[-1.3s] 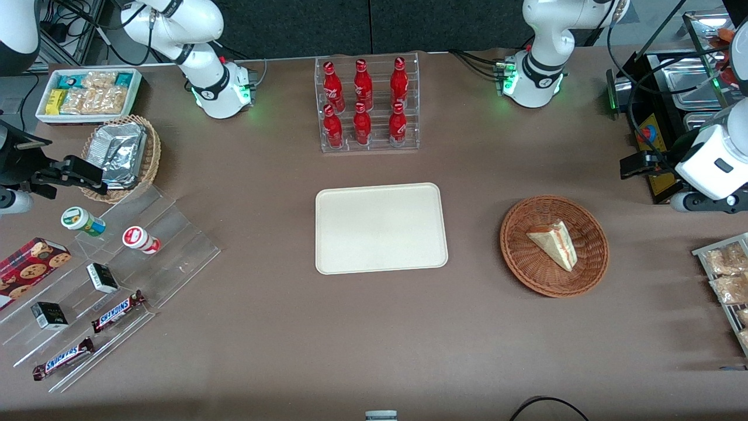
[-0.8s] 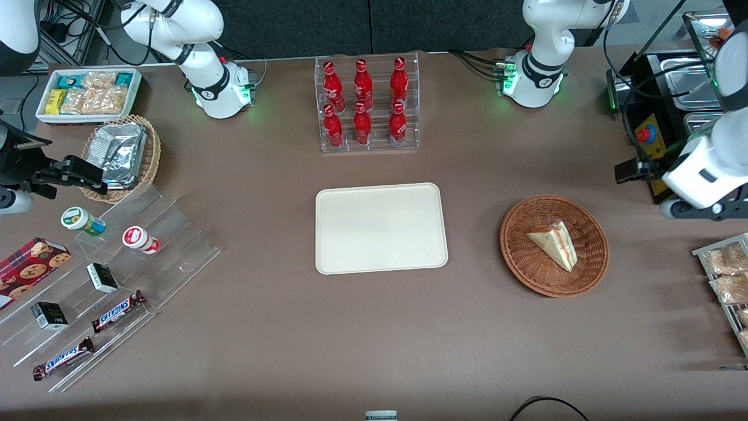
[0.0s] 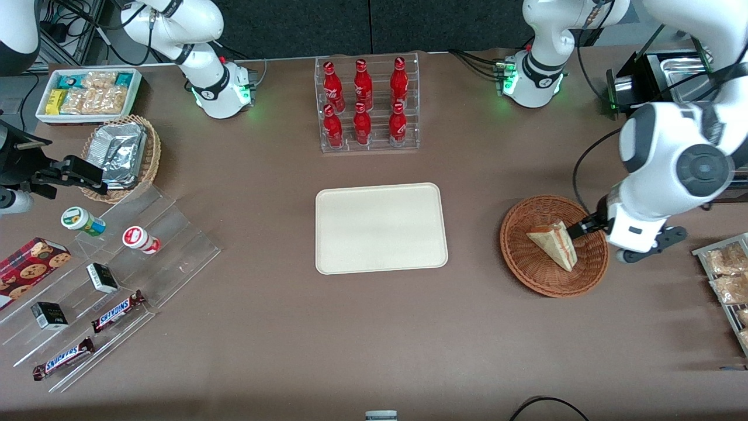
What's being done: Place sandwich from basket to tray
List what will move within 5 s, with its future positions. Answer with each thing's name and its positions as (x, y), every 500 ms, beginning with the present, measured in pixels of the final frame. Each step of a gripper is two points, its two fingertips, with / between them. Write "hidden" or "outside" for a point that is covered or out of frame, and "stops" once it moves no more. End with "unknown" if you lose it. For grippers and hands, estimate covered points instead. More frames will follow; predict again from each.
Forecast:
triangular sandwich: (555, 243) (555, 243) (555, 243) (555, 243) (555, 243) (559, 247) (552, 233) (499, 226) (439, 227) (397, 224) (382, 224)
gripper: (574, 233)/(608, 217) (556, 245)/(583, 228) (551, 246)/(576, 228) (545, 244)/(569, 226) (547, 243)/(563, 231) (555, 242)/(562, 237) (560, 223)/(565, 220) (498, 208)/(503, 206) (433, 208)/(438, 207) (390, 209)/(396, 209) (379, 212)/(384, 212)

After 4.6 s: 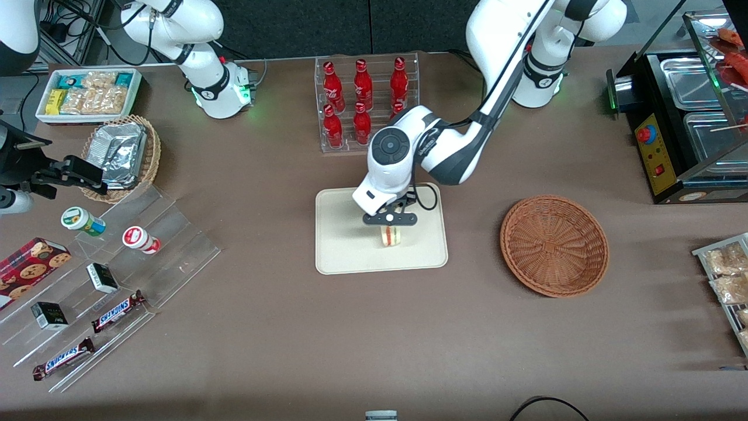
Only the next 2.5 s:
gripper: (386, 209)/(391, 209) (378, 212)/(382, 212) (370, 213)/(391, 214) (385, 211)/(420, 209) (466, 189)/(507, 179) (558, 177)/(603, 174)

